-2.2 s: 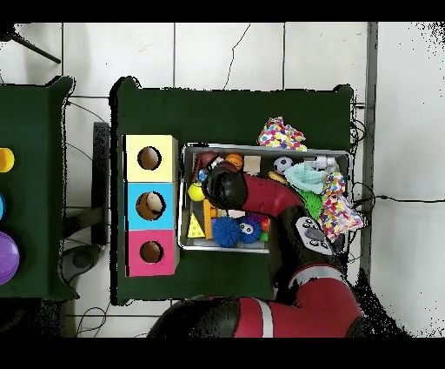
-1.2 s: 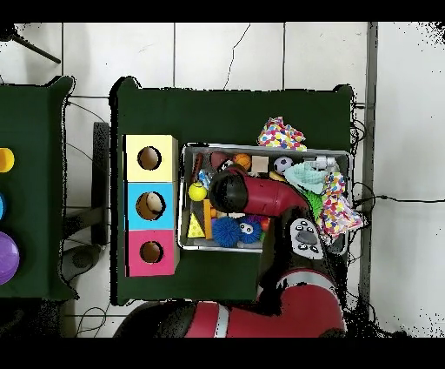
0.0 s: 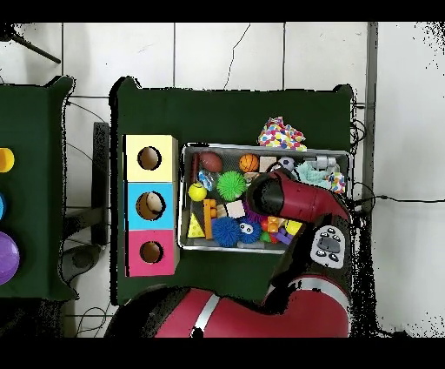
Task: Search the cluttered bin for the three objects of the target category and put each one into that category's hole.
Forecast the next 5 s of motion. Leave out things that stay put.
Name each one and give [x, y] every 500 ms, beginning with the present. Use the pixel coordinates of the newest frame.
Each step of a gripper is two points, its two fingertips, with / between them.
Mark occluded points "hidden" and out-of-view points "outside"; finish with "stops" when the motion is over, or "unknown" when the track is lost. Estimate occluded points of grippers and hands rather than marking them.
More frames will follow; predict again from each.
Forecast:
green spiky ball: hidden hidden [306, 207] [306, 207] [304, 207] [293, 207] [276, 208] [264, 207] [257, 206] [241, 206] [228, 210]
mint green cloth: [313, 177] [318, 180] [321, 183] [320, 184] [317, 184] [307, 183] [294, 184] [288, 184] stops
polka-dot cloth: [339, 207] [335, 209] [334, 211] [334, 211] [333, 211] [330, 209] [329, 206] [330, 204] stops
yellow smiley ball: [293, 225] [295, 226] [295, 225] [294, 225] [293, 225] [286, 226] [278, 228] [277, 227] [282, 227] [286, 227] hidden
orange toy brick: [273, 212] [273, 212] [273, 212] [273, 212] [273, 212] [269, 213] [260, 214] [255, 214] [251, 216] [244, 221] [241, 224]
purple spiky ball: [255, 207] [255, 206] [255, 206] [255, 206] [255, 206] [254, 205] [249, 205] [246, 205] [245, 205] hidden hidden
cream cloth: [281, 213] [278, 207] [278, 207] [278, 207] [277, 207] [273, 204] [268, 202] hidden hidden hidden hidden
gripper: [288, 167]/[298, 176] [315, 184]/[325, 194] [335, 192]/[344, 202] [331, 200]/[338, 211] [320, 197]/[327, 209] [302, 198]/[307, 210] [279, 198]/[285, 209] [270, 195]/[276, 206] [266, 191]/[272, 202] [245, 185]/[251, 197] [212, 189]/[219, 200]

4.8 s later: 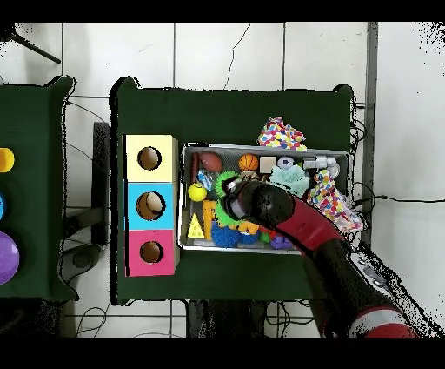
green spiky ball: [228, 210] hidden [244, 210] [229, 204] [218, 199] stops
purple toy brick: [282, 242] hidden hidden hidden [281, 240] [284, 238] hidden hidden [264, 233] hidden hidden
gripper: [229, 185]/[235, 197] [213, 198]/[221, 209] [258, 206]/[266, 217] [282, 213]/[291, 225] [297, 225]/[304, 237] [302, 235]/[308, 246] [290, 233]/[297, 244] [275, 231]/[280, 242] [269, 230]/[273, 242] [266, 227]/[271, 238] [265, 226]/[273, 235]

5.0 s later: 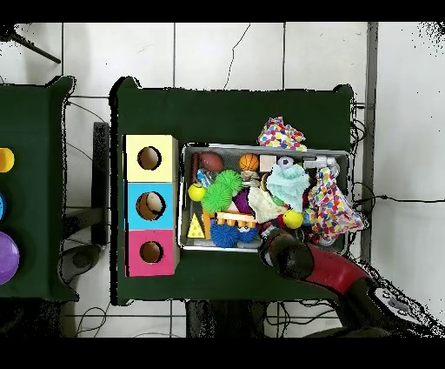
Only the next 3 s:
polka-dot cloth: [333, 205] [333, 205] [333, 204] [332, 203] [330, 203] [324, 205] hidden
purple toy brick: hidden hidden hidden hidden [284, 228] [286, 237] [286, 237]
gripper: [266, 226]/[274, 235] [282, 220]/[292, 226] [287, 219]/[298, 226] [284, 220]/[292, 230] [284, 212]/[293, 222] [264, 180]/[274, 189] [246, 163]/[255, 173]

